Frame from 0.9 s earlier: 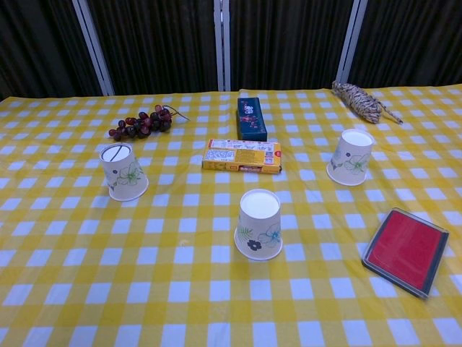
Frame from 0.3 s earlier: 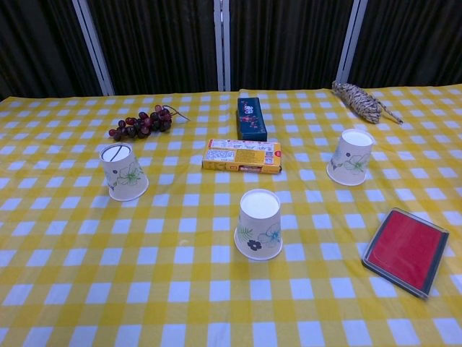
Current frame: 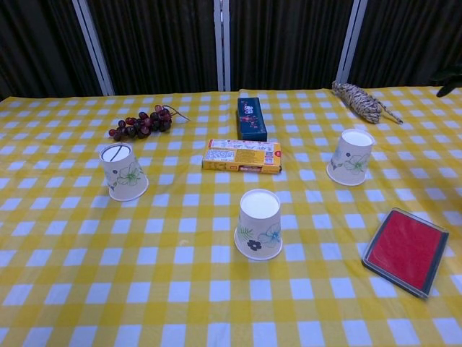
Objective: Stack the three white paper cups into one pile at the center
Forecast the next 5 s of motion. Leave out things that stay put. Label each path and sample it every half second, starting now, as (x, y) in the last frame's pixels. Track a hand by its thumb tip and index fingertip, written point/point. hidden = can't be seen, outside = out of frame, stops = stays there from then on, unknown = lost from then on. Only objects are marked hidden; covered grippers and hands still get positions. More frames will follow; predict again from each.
white floral paper cup: (351, 158) (351, 158) (351, 158) (341, 157) (293, 152) (271, 161) (264, 186) (259, 216) stops
right robot hand: (461, 132)/(431, 79) (384, 143)/(355, 84) (369, 152)/(343, 109) (350, 151)/(328, 121) (311, 142)/(278, 106) (291, 153)/(253, 114) (289, 178)/(239, 124) (324, 200)/(249, 115) (404, 162)/(334, 74) outside outside
left robot hand: outside outside outside outside outside outside outside outside outside (33, 158)/(69, 91) (105, 169)/(135, 133)

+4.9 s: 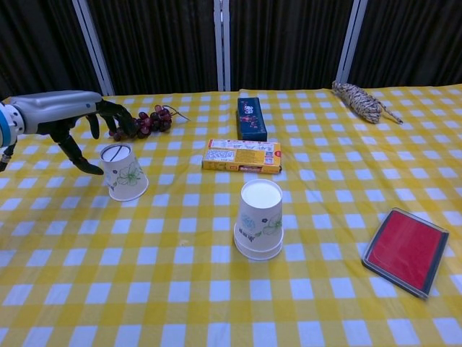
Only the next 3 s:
white floral paper cup: (259, 216) (259, 216) (259, 216) (259, 216) (259, 216) (258, 219) (253, 228)
white floral paper cup with black line: (123, 172) (132, 158) (183, 142) (259, 143) (265, 167) (260, 183) (254, 213)
white floral paper cup: (258, 225) (258, 225) (258, 225) (258, 225) (258, 225) (257, 227) (253, 233)
left robot hand: (102, 172)/(134, 135) (116, 156)/(139, 126) (169, 137)/(191, 107) (243, 135)/(272, 100) (252, 160)/(282, 127) (248, 178)/(279, 147) (245, 210)/(276, 180)

